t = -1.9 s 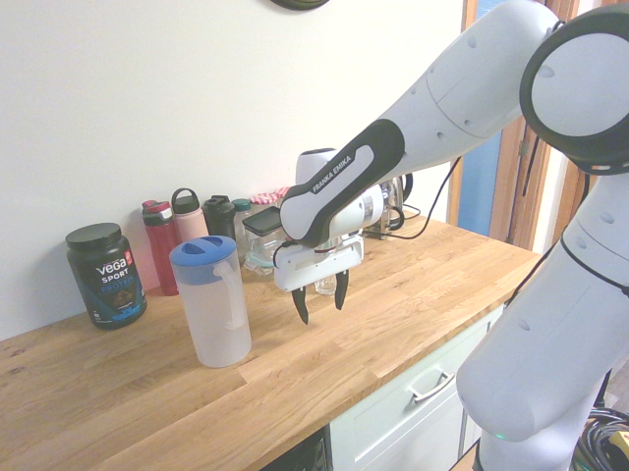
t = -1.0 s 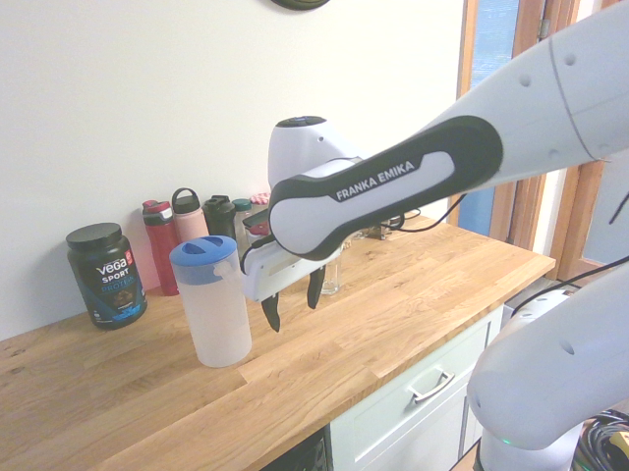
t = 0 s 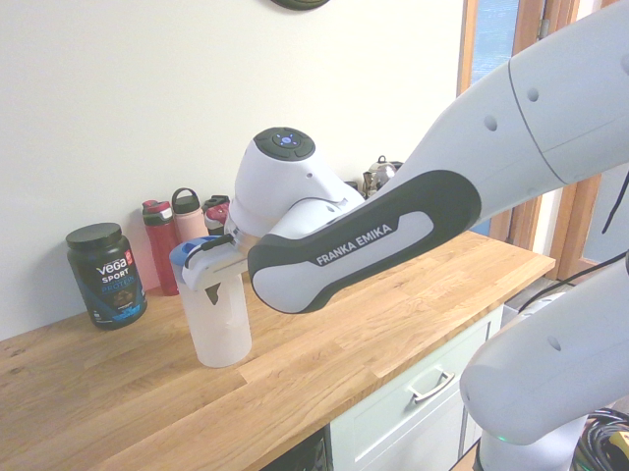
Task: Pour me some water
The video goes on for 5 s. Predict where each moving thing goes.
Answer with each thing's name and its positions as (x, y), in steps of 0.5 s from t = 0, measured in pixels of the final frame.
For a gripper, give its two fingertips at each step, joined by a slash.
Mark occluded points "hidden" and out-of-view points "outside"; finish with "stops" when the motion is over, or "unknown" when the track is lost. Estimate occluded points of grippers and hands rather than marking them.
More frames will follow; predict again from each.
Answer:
translucent pitcher with blue lid: (212, 300) (212, 300) (212, 300) (210, 302) (222, 299) (284, 289) (366, 264) (405, 247) (411, 233) (391, 232) (384, 227)
robot gripper: (214, 305)/(254, 284) (209, 300)/(246, 281) (212, 300)/(241, 285) (219, 299)/(230, 292) (231, 287)/(239, 283) (297, 266)/(305, 262) (382, 237)/(389, 233) (418, 218)/(422, 213) (416, 205)/(419, 201) (394, 205)/(396, 201) (381, 200)/(383, 196)

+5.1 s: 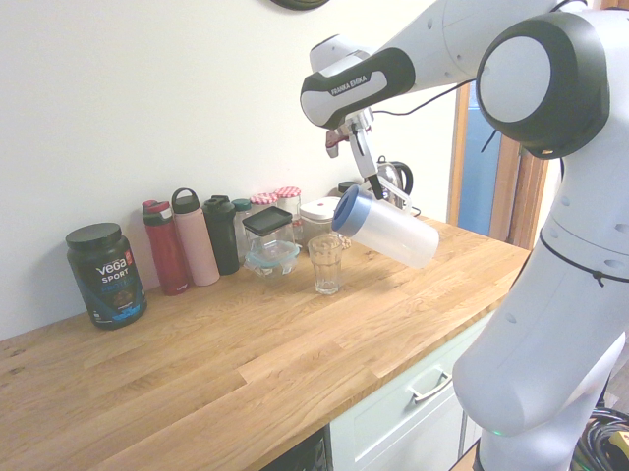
translucent pitcher with blue lid: (383, 226) (387, 222) (381, 223) (389, 227) (397, 231) (390, 235) (344, 218) (278, 228) (228, 275) (197, 301) (186, 302)
robot gripper: (379, 199)/(381, 195) (380, 196)/(382, 192) (375, 197)/(378, 193) (391, 202)/(396, 198) (407, 207)/(413, 202) (403, 217)/(410, 212) (358, 207)/(365, 202) (292, 221)/(300, 216) (242, 266)/(250, 261) (211, 290)/(219, 284) (204, 295)/(216, 287)

